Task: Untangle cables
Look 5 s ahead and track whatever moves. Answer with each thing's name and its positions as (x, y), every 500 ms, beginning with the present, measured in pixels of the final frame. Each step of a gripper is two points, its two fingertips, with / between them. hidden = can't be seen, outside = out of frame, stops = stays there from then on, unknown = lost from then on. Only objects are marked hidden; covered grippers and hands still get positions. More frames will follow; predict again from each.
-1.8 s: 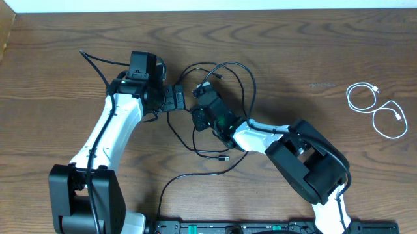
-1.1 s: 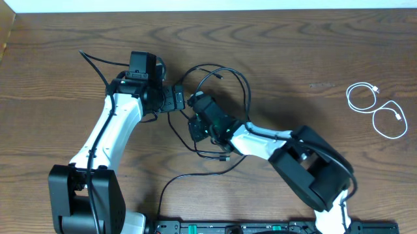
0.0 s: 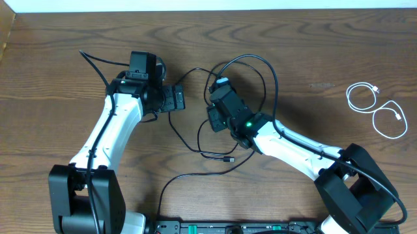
short black cable: (197, 122) (197, 122) (197, 121) (198, 120) (201, 123) (205, 126) (207, 127) (207, 128) (206, 129) stops
robot's right gripper: (209, 110)/(225, 105) (191, 136)/(209, 127) (187, 148)/(189, 146) (187, 146)/(187, 146) (180, 146)/(180, 146) (199, 160)/(199, 160) (208, 157)/(208, 157) (208, 152)/(208, 152) (202, 158)/(202, 158) (198, 163)/(201, 163) (196, 165)/(198, 165)

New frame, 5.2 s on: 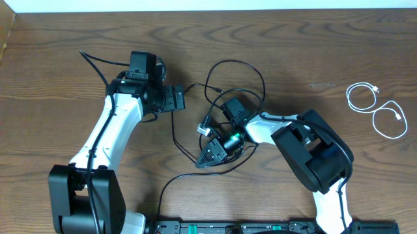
short black cable: (205, 132) (203, 135) (203, 131) (205, 127) (206, 124) (208, 125) (220, 140) (225, 150) (229, 159) (233, 168) (233, 168)
robot's right gripper: (196, 166)/(198, 165) (192, 171)/(192, 171) (195, 158)/(195, 158) (196, 130)/(196, 130) (202, 111)/(202, 111) (209, 106)/(209, 106) (218, 102)/(218, 102) (228, 99)/(228, 99) (222, 126)/(249, 106) (221, 136)/(247, 123) (225, 149)/(250, 140)

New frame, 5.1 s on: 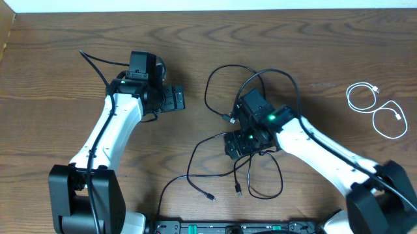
robot's right gripper: (227, 152)/(251, 144) (232, 161)/(250, 158) (236, 162)/(241, 161) (239, 161)/(239, 161) (242, 159)/(245, 159) (241, 160)/(245, 159) (242, 158)/(248, 158) (241, 158)/(248, 158) (239, 163)/(246, 163) (241, 162)/(246, 162) (243, 163)/(243, 163)

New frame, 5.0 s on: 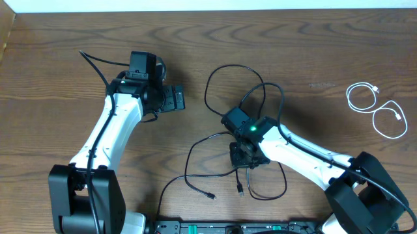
short black cable: (235, 168) (237, 155) (269, 137) (319, 122) (369, 131) (375, 145) (373, 152) (368, 158) (360, 162) stops
robot's right gripper: (243, 163)/(243, 163) (241, 148)/(241, 148) (261, 120)/(261, 120) (338, 108)/(338, 108) (383, 121)/(383, 121) (391, 130)/(391, 130) (390, 137)/(390, 137) (382, 138)/(382, 138) (361, 139)/(361, 139) (349, 143)/(351, 144) (347, 151)/(351, 154)

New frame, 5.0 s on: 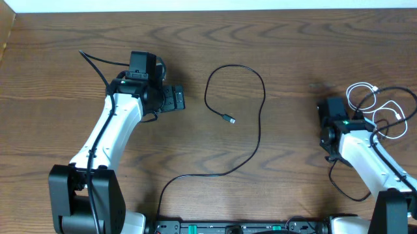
short black cable: (362, 165) (358, 171) (356, 172) (358, 160) (365, 135) (361, 135) (360, 137) stops
robot's right gripper: (347, 151)/(351, 154) (335, 149)/(344, 156) (334, 144)/(342, 150) (343, 132)/(343, 132) (337, 105)/(337, 105) (333, 114)/(333, 114) (331, 111)/(341, 117) (333, 116)/(342, 121) (326, 126)/(339, 131) (319, 113)/(348, 123) (315, 116)/(343, 124)

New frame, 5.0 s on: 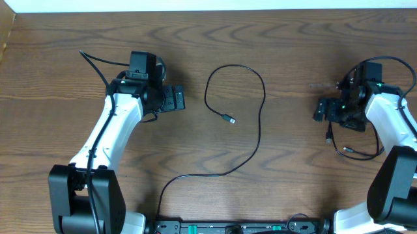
short black cable: (358, 138) (358, 138) (358, 138) (358, 138) (360, 132) (364, 117) (365, 113) stops
robot's right gripper: (315, 116)/(343, 124) (327, 127)/(338, 130) (329, 128)/(338, 130) (326, 133)/(337, 136) (332, 128)/(332, 128) (333, 111)/(333, 111) (326, 104)/(331, 106) (316, 104)/(338, 110) (293, 97)/(316, 98) (259, 105)/(283, 98) (247, 109)/(271, 100)

